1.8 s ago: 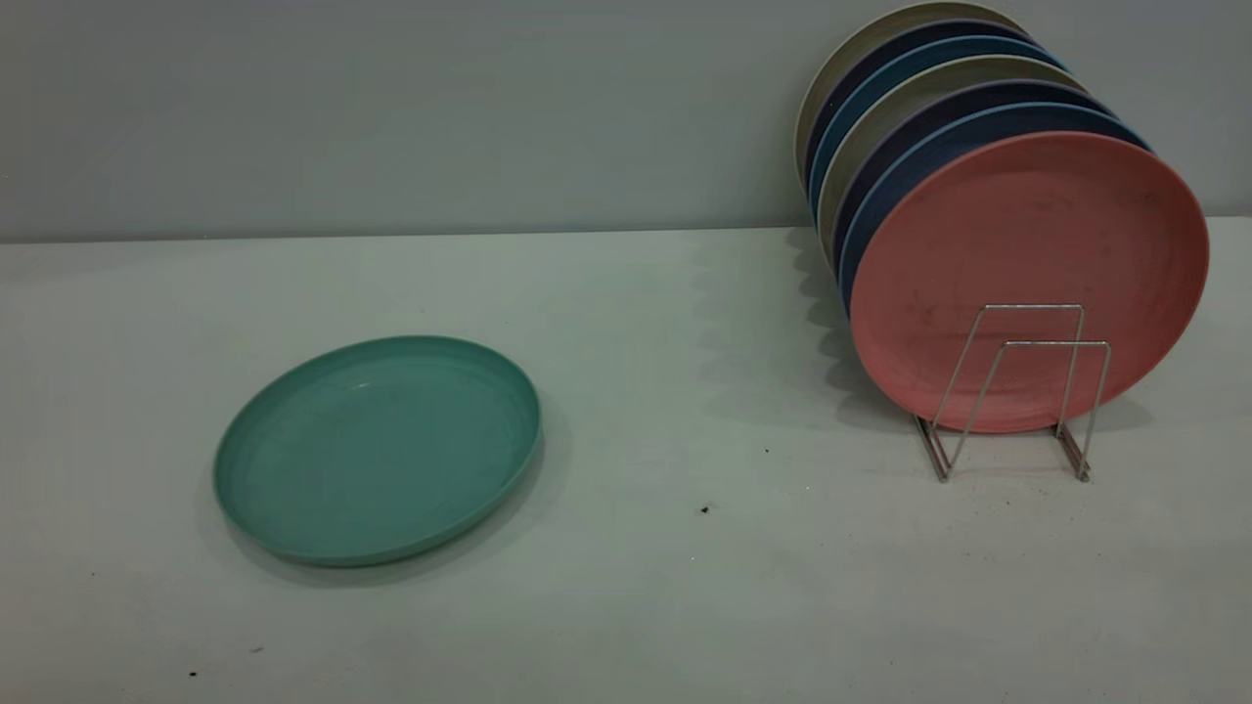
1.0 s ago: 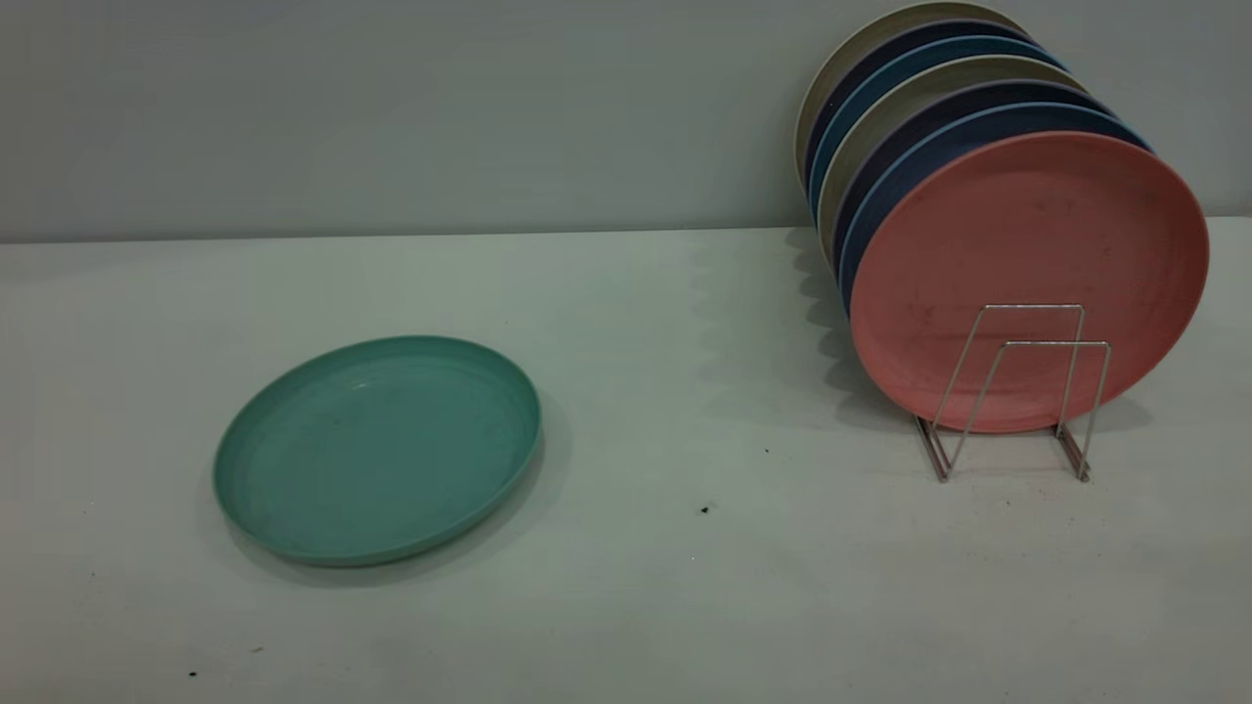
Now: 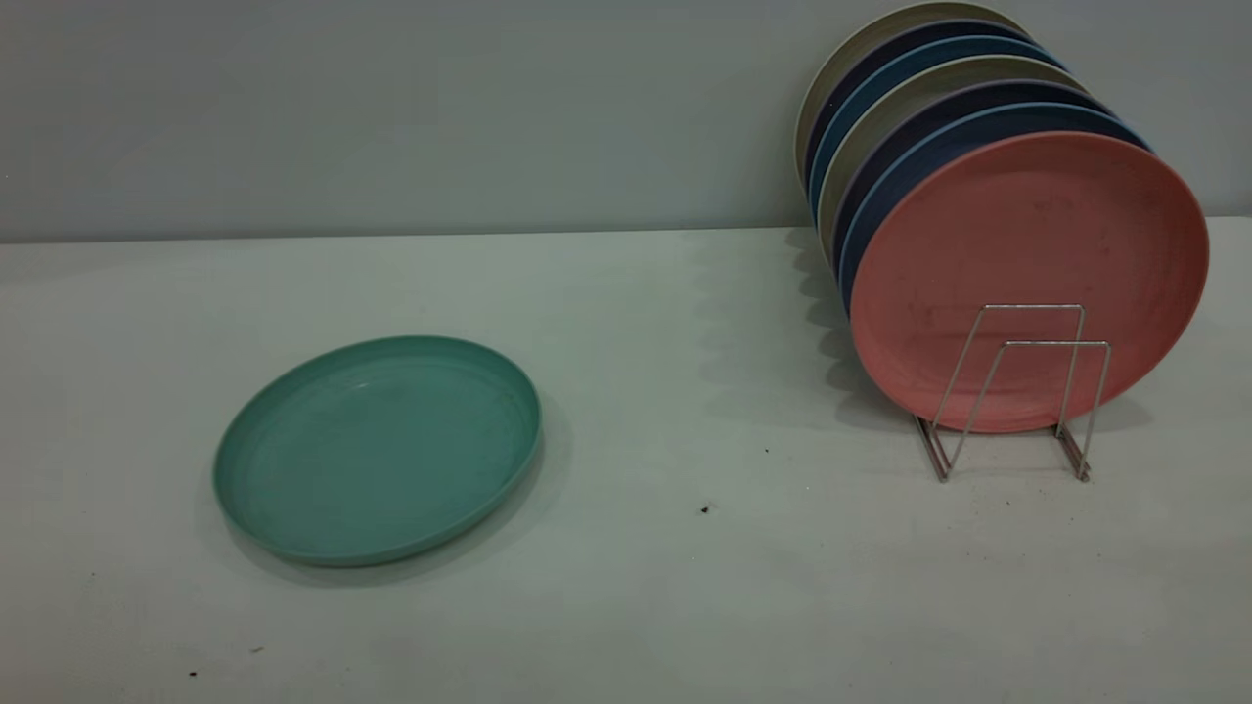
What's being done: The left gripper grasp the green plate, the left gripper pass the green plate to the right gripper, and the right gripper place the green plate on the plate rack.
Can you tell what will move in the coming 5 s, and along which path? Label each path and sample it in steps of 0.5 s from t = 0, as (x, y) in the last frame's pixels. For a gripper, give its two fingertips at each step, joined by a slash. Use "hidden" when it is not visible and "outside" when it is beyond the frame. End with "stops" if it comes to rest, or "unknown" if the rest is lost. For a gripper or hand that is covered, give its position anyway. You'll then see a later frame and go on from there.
green plate: (378, 450) (378, 450) (378, 450) (378, 450) (381, 449) (402, 443) (428, 354) (566, 395) (679, 407) (747, 418) (810, 463)
robot's left gripper: outside outside (4, 407)/(87, 364) (159, 464)/(217, 413) (213, 534)/(260, 482) (272, 508)/(275, 504) (288, 397)/(290, 395) (419, 413)/(421, 412) (513, 424)/(515, 423) (559, 406)/(563, 403) (377, 366)/(406, 286)
robot's right gripper: outside outside outside outside outside outside (1098, 288)/(1155, 303) (878, 358)/(921, 373) (848, 359)/(891, 374) (865, 364)/(873, 368) (906, 392)/(913, 390)

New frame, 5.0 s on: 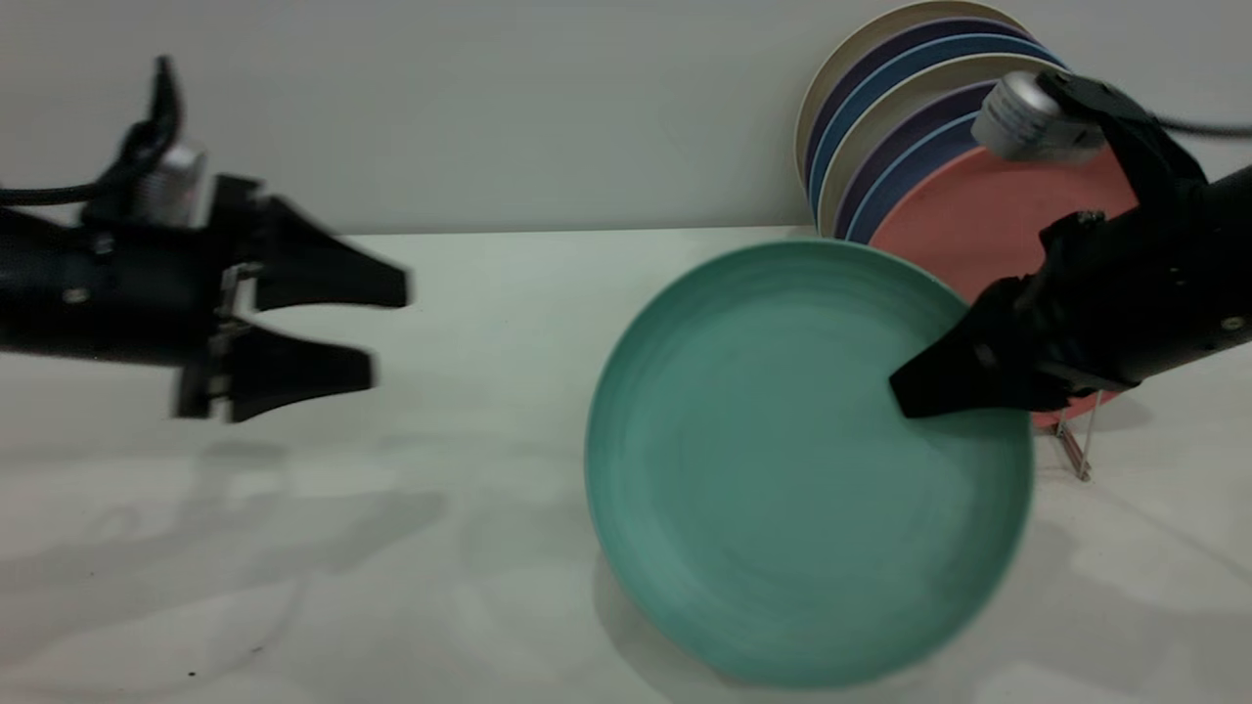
green plate: (810, 463) (901, 357) (991, 251) (1082, 145) (1076, 173) (1064, 248) (1052, 315) stops
robot's left gripper: (377, 366)/(406, 286) (204, 526)/(248, 480) (111, 612)/(174, 576) (106, 617)/(170, 580) (107, 618)/(171, 581) (108, 617)/(171, 581) (105, 618)/(168, 582) outside outside outside outside
robot's right gripper: (906, 392)/(913, 390) (1054, 320)/(1055, 311) (1129, 111)/(1128, 100) (1134, 8)/outside (1100, 65)/(1097, 53) (1083, 133)/(1076, 107) (1067, 178)/(1060, 132) (1112, 60)/(1179, 45) outside outside outside

